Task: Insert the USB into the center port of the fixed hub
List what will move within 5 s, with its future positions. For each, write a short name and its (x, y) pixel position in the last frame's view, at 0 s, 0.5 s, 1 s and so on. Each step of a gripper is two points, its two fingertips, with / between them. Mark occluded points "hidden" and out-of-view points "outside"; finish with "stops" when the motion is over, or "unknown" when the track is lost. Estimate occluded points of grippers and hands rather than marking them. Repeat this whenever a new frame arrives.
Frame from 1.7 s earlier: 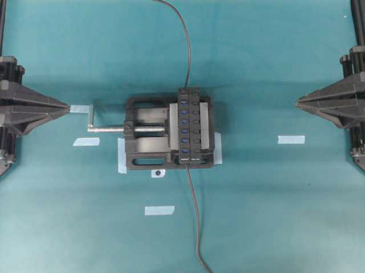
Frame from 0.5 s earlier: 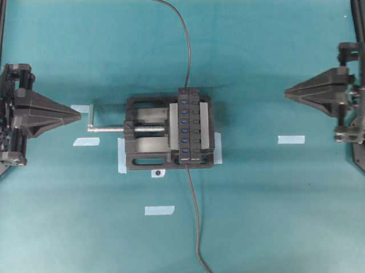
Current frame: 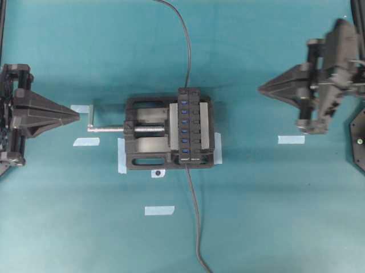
robot's right gripper: (261, 91)/(261, 90) (232, 88)/(233, 87) (206, 90)/(206, 89) (197, 90)/(197, 88) (197, 88)/(197, 87) (195, 101)/(200, 74) (185, 102)/(191, 70) (182, 103)/(188, 72) (182, 103)/(187, 73) (182, 100)/(184, 89) (183, 95)/(183, 92)

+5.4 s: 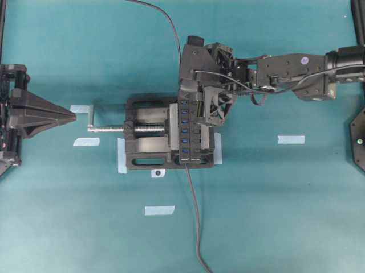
black USB plug with cable: (184, 92) (185, 96) (185, 99) (185, 104) (185, 114) (183, 119) stops
robot's right gripper: (183, 95)/(183, 91) (184, 92)/(184, 88) (187, 98)/(187, 94) (186, 104)/(187, 101) (185, 115)/(185, 112) (183, 120)/(184, 116) (184, 118)/(185, 115) stops

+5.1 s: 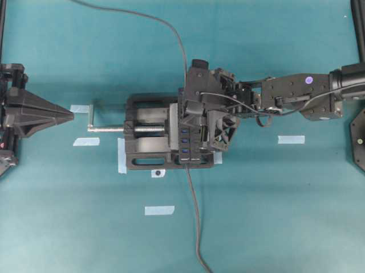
robot's right gripper: (188, 120)/(188, 117) (190, 121)/(190, 118) (192, 122)/(192, 119) (192, 121)/(192, 119) (191, 123)/(192, 116) (192, 129)/(195, 109) (191, 129)/(194, 108) (188, 128)/(192, 105) (187, 125)/(191, 101) (189, 122)/(193, 97) (196, 125)/(200, 99)

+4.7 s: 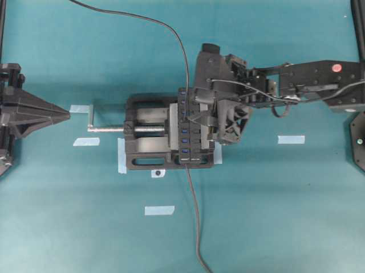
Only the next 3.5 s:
robot's right gripper: (192, 122)/(196, 96) (196, 126)/(199, 100) stops

